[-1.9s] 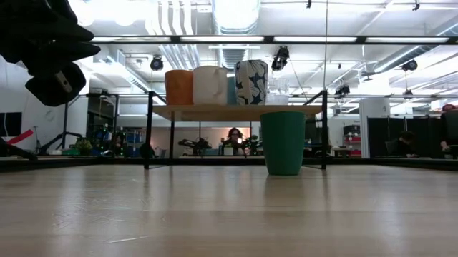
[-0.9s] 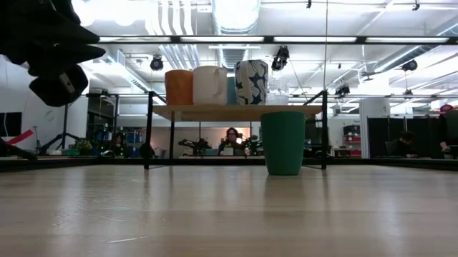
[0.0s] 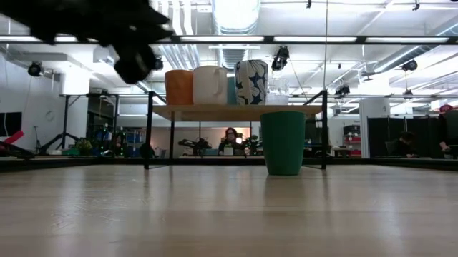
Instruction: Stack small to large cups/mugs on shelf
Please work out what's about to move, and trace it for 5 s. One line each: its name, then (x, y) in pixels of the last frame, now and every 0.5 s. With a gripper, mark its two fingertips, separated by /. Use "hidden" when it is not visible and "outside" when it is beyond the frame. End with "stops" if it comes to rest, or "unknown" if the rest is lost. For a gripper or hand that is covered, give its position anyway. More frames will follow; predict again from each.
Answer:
robot's left gripper: (173, 3)/outside (228, 37)/(228, 31) (244, 36)/(243, 32) (253, 61)/(251, 60) (271, 58)/(268, 58) (272, 81)/(269, 83) (271, 80)/(268, 82) (271, 80)/(268, 81) (269, 83)/(265, 85) stops
robot's right gripper: outside outside outside outside outside outside/(344, 1) outside/(347, 4) stops

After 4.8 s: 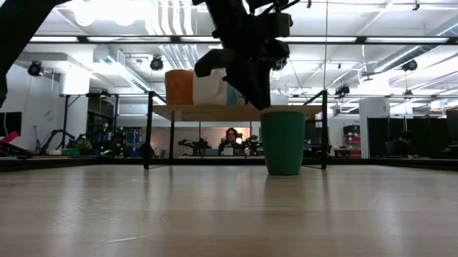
green plastic cup: (283, 143) (281, 142) (280, 142) (278, 141) (287, 82) (292, 38) (280, 56) (285, 61) (282, 76) (284, 72) (287, 69)
robot's left gripper: (270, 85)/(267, 87) (277, 83)/(274, 85) (273, 90)/(269, 92) (273, 121)/(269, 123) (278, 66)/(278, 67) (284, 4)/(284, 4) (274, 34)/(274, 34) (278, 36)/(278, 36) (275, 54)/(275, 54) (277, 49)/(277, 49) (283, 45)/(283, 45)
robot's right gripper: outside/(347, 5) outside/(348, 5) outside/(348, 5) (348, 2)/(352, 9) (349, 2)/(353, 9) (350, 3)/(354, 9) (343, 13)/(347, 17) (332, 19)/(336, 23) (328, 18)/(333, 22) stops

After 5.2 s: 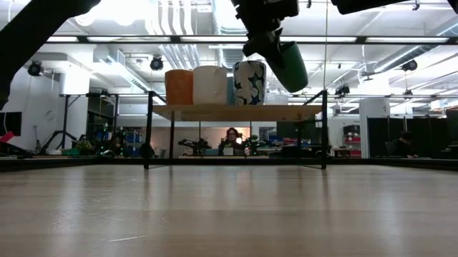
green plastic cup: (288, 67) (285, 66) (285, 64) (288, 63) (296, 56) (294, 59) (292, 70) (286, 81) stops
robot's left gripper: (284, 44)/(284, 44) (280, 45)/(280, 45) (280, 42)/(280, 42) (281, 43)/(281, 43) (293, 31)/(293, 31) (288, 38)/(288, 38) (287, 37)/(287, 40) (280, 43)/(280, 47) (280, 42)/(280, 45) (278, 25)/(279, 29) outside
robot's right gripper: (324, 19)/(330, 23) (323, 17)/(329, 22) (322, 15)/(327, 20) (322, 13)/(327, 19) (323, 11)/(329, 17) (324, 7)/(330, 14) (322, 4)/(328, 12) outside/(337, 3) outside/(338, 3) outside/(338, 3) outside/(323, 1)

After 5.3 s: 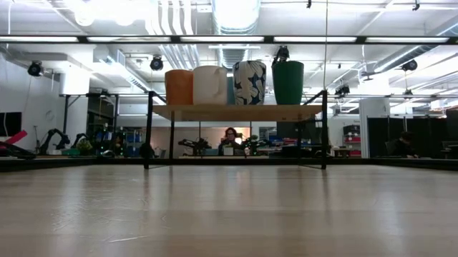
robot's left gripper: outside outside outside (133, 2)/outside (125, 36)/(121, 29) (140, 46)/(137, 41) (133, 54)/(131, 50) (132, 32)/(130, 27) outside outside outside
robot's right gripper: outside outside outside (332, 53)/(332, 53) (236, 66)/(236, 67) (252, 16)/(252, 16) (295, 88)/(295, 88) (322, 59)/(322, 60) (343, 21)/(343, 21) (354, 7)/(354, 7) outside

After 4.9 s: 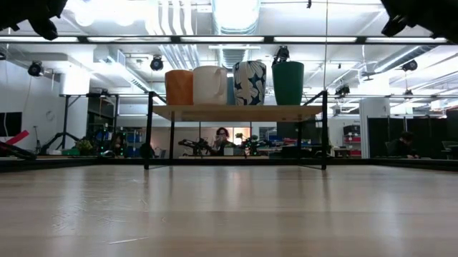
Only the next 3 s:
robot's left gripper: outside outside (93, 31)/(95, 28) (89, 19)/(89, 15) outside (61, 1)/outside (61, 1)/outside
robot's right gripper: outside outside outside (383, 23)/(383, 23) (362, 65)/(362, 65) stops

